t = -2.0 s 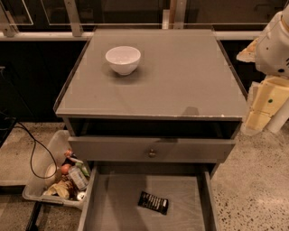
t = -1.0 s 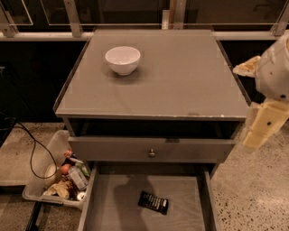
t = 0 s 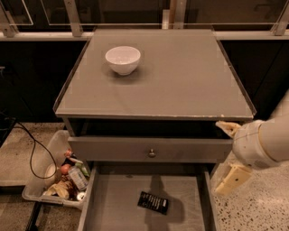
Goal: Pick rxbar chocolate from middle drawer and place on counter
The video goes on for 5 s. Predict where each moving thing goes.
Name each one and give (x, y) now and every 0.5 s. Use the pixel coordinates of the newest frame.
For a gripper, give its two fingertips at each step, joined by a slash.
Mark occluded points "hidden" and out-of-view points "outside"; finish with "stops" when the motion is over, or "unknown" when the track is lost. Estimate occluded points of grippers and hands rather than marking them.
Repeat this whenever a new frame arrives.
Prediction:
robot gripper: (216, 124)/(215, 193) (212, 126)/(210, 194) (196, 139)/(196, 204) (186, 153)/(185, 213) (178, 164)/(178, 219) (177, 167)/(176, 221) (173, 174)/(169, 224) (171, 180)/(164, 227) (167, 184)/(158, 229) (163, 186)/(153, 229) (159, 188)/(149, 229)

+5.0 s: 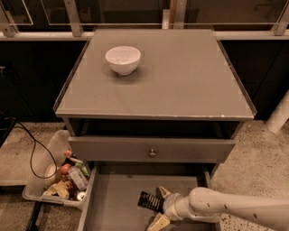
black rxbar chocolate bar: (153, 203) (153, 203) (152, 203) (151, 203) (152, 203) (155, 200) (161, 193) (166, 185) (172, 172) (174, 161) (173, 163)
robot gripper: (159, 188)/(149, 229) (155, 192)/(148, 222) (153, 197)/(149, 212) (152, 198)/(148, 212) (153, 198)/(149, 212) (156, 194)/(152, 208) (161, 187)/(158, 201) (167, 178)/(164, 193) (173, 166)/(169, 181) (176, 154)/(171, 170) (175, 156)/(170, 172)

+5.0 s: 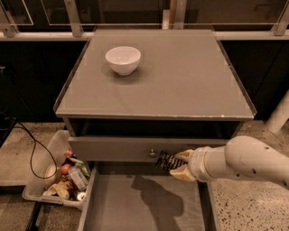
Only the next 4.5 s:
black rxbar chocolate bar: (173, 163) (173, 158) (177, 143) (182, 118) (186, 92) (181, 72) (177, 67) (179, 76) (181, 83) (179, 85)
robot gripper: (175, 156)/(170, 172) (175, 152)/(170, 169) (179, 135)/(174, 154) (185, 110)/(179, 130) (189, 83)/(183, 104) (184, 63)/(178, 82) (179, 59)/(174, 75) (182, 69)/(177, 83) (184, 76)/(178, 89) (182, 79)/(177, 92)

